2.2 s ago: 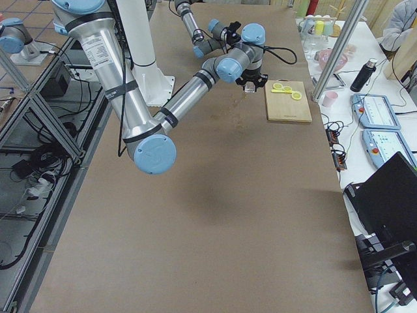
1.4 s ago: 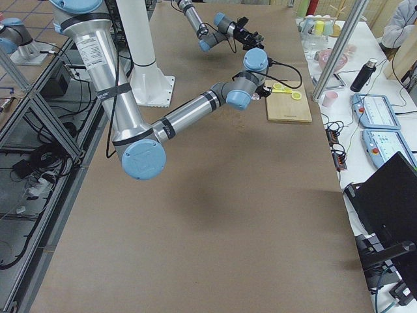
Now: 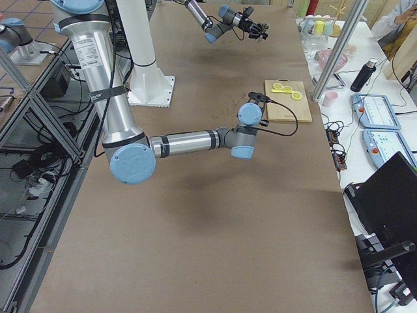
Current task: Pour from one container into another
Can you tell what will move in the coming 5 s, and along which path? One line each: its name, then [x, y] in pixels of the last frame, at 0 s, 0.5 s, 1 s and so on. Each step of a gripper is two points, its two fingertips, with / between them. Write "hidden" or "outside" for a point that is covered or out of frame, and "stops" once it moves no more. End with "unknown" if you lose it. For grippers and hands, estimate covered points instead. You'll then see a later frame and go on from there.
metal jigger: [262, 33] [258, 34] [254, 34] [253, 33] [252, 32] [249, 33] [246, 36] [240, 40] [235, 45] [232, 47] [229, 51]
robot's left gripper: [267, 37]/[266, 38] [264, 34]/[264, 36] [259, 36]/[259, 38] [259, 34]/[258, 36] [258, 36]/[259, 37] [256, 32]/[257, 33] [251, 36]/[252, 37] [245, 39]/[246, 41] [240, 44]/[240, 46] [236, 47]/[237, 49] [234, 50]/[235, 51]
robot's right gripper: [249, 119]/[259, 122] [246, 130]/[255, 132] [241, 142]/[250, 144] [236, 154]/[246, 156] [238, 161]/[247, 163] [241, 158]/[250, 160] [241, 157]/[250, 159] [241, 157]/[250, 159] [237, 155]/[254, 159] stops

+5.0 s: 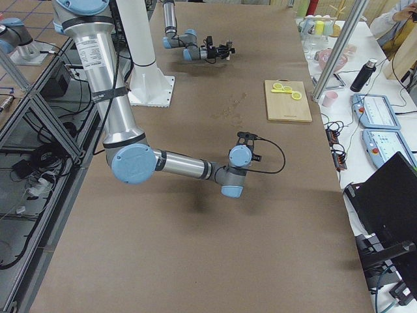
robot's left gripper: [234, 50]/[235, 51] [233, 51]/[234, 53] [233, 52]/[233, 54] [232, 53]/[232, 55] [232, 52]/[232, 56] [230, 49]/[231, 57] [227, 48]/[228, 57] [225, 45]/[225, 53] [221, 40]/[220, 47] [221, 31]/[221, 39] [224, 30]/[224, 40]
robot's right gripper: [238, 154]/[255, 157] [241, 149]/[259, 153] [246, 144]/[264, 147] [254, 142]/[273, 147] [267, 137]/[285, 145] [275, 140]/[290, 153] [281, 163]/[293, 179] [274, 183]/[283, 201] [270, 186]/[277, 204] [254, 194]/[258, 215] [234, 201]/[235, 223]

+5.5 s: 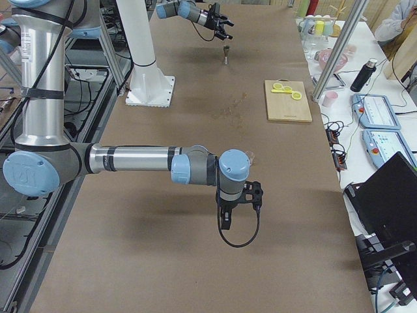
robot's left gripper: [234, 26]/[232, 38] [253, 32]/[249, 45] [269, 33]/[262, 45] [272, 28]/[264, 37] [266, 20]/[261, 26] [257, 13]/[255, 18] [241, 3]/[240, 8] outside/[230, 1] stops
robot's right gripper: [225, 202]/[224, 225] [226, 200]/[227, 223] [225, 204]/[226, 227] [226, 206]/[227, 230] [226, 208]/[227, 231] [227, 208]/[228, 231] [227, 209]/[227, 232] stops

